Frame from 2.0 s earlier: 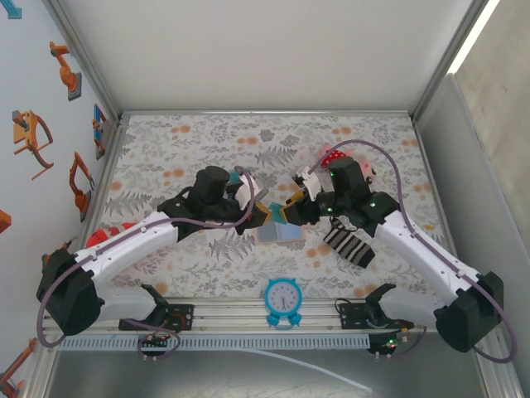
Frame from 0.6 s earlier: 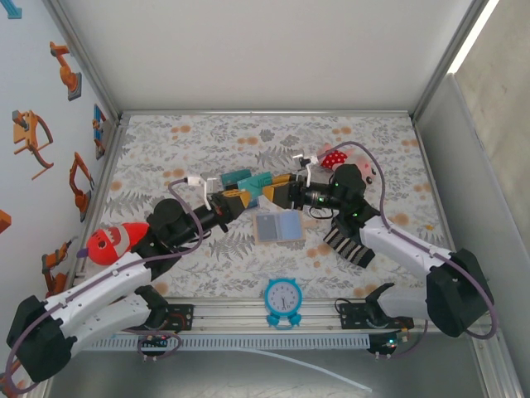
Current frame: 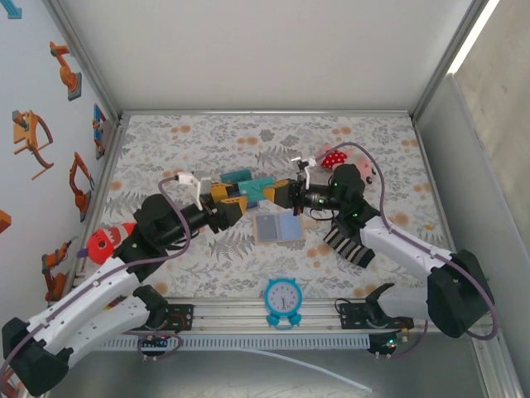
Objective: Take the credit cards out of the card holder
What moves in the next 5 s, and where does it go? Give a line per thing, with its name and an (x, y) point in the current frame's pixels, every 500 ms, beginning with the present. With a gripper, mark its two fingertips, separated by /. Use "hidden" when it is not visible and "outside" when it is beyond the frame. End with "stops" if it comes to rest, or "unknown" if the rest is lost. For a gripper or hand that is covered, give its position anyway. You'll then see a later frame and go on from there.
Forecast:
teal credit card: (257, 189) (258, 200) (259, 204) (255, 201) (245, 186) (234, 171) (235, 174) stops
robot's left gripper: (233, 187)/(244, 198) (241, 179)/(256, 194) (252, 189)/(260, 199) (258, 200)/(258, 200) (239, 176)/(239, 176) (235, 165)/(235, 166) (237, 172)/(237, 173) (240, 171)/(241, 173) (238, 170)/(240, 174) (234, 151)/(242, 168) (204, 147)/(229, 164)
robot's right gripper: (264, 190)/(264, 190) (264, 201)/(264, 201) (264, 207)/(264, 207) (265, 207)/(265, 206) (267, 207)/(283, 191) (277, 204)/(300, 194) (280, 201)/(304, 193) (279, 199)/(302, 191) (278, 200)/(301, 192) (280, 200)/(299, 194) (270, 218)/(287, 212)

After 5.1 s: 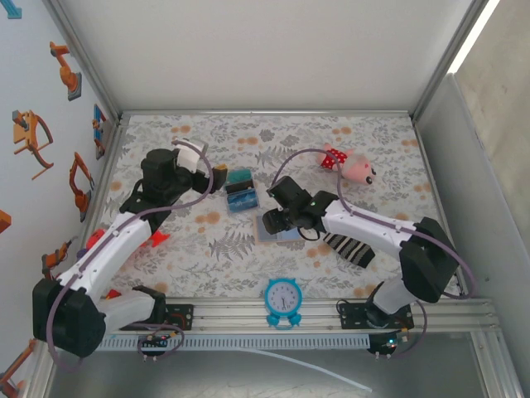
robot's left gripper: (196, 153)/(224, 166) (171, 188)/(199, 186) (170, 192)/(198, 187) (170, 193)/(198, 188) (169, 190)/(197, 185) (171, 184)/(198, 181) (172, 185)/(199, 182) (175, 188)/(203, 185) (189, 199)/(218, 198) (214, 218)/(242, 219) (228, 219)/(256, 220)
robot's right gripper: (268, 221)/(284, 215) (255, 228)/(269, 222) (257, 233)/(270, 227) (259, 234)/(268, 230) (261, 232)/(267, 230) (266, 232)/(276, 228) (275, 224)/(284, 220) (291, 224)/(300, 221) (301, 216)/(308, 216) (284, 218)/(287, 218) (276, 224)/(280, 224)

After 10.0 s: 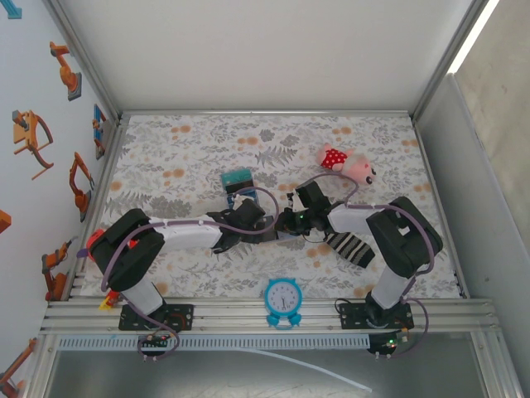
robot's right gripper: (273, 227)/(276, 228) (273, 226)/(276, 228) (272, 227)/(275, 228) (270, 225)/(272, 226) (271, 225)/(273, 226) (273, 221)/(274, 223) (276, 219)/(276, 220) (276, 218)/(277, 220) (276, 219)/(276, 219) (280, 219)/(280, 219) (281, 219)/(281, 219)

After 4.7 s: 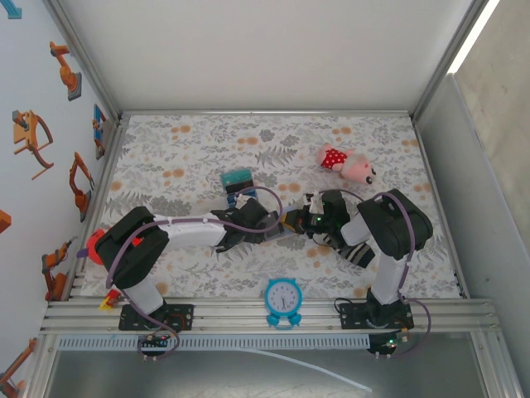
black credit card: (270, 225) (270, 225) (271, 224) (272, 223) (274, 223) (279, 220) (283, 218) (285, 216) (283, 214) (281, 217) (278, 221)
robot's left gripper: (231, 221)/(258, 227) (231, 217)/(259, 222) (238, 213)/(265, 220) (239, 215)/(265, 222) (239, 215)/(266, 222) (240, 214)/(267, 221) (240, 214)/(267, 221) (238, 215)/(265, 222) (246, 192)/(272, 205) (262, 202)/(277, 221) (275, 219)/(276, 221)
robot's right gripper: (280, 219)/(280, 219) (281, 219)/(281, 219) (281, 219)/(281, 219) (281, 219)/(281, 219) (282, 220)/(282, 220) (279, 217)/(282, 219) (280, 220)/(281, 220) (294, 216)/(294, 216) (294, 211)/(294, 211) (283, 216)/(283, 216) (283, 221)/(283, 221)

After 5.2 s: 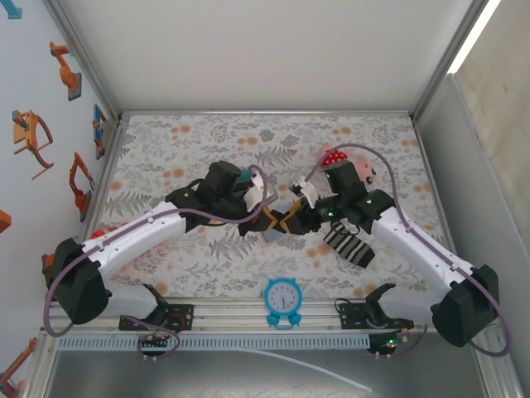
black credit card: (277, 221) (264, 209) (267, 196) (268, 196) (262, 211) (259, 220) (249, 206) (240, 190) (239, 186) stops
robot's left gripper: (275, 221)/(276, 222) (260, 210)/(260, 211) (262, 200)/(262, 200) (260, 196)/(266, 205) (247, 183)/(259, 204) (258, 210)/(261, 217) (256, 209)/(256, 209) (242, 186)/(242, 187) (242, 179)/(243, 180) stops
robot's right gripper: (280, 223)/(285, 216) (280, 216)/(288, 205) (273, 201)/(275, 194) (276, 199)/(276, 199) (267, 215)/(267, 215) (264, 222)/(264, 222) (264, 227)/(270, 210) (276, 213)/(295, 193) (281, 207)/(305, 192) stops

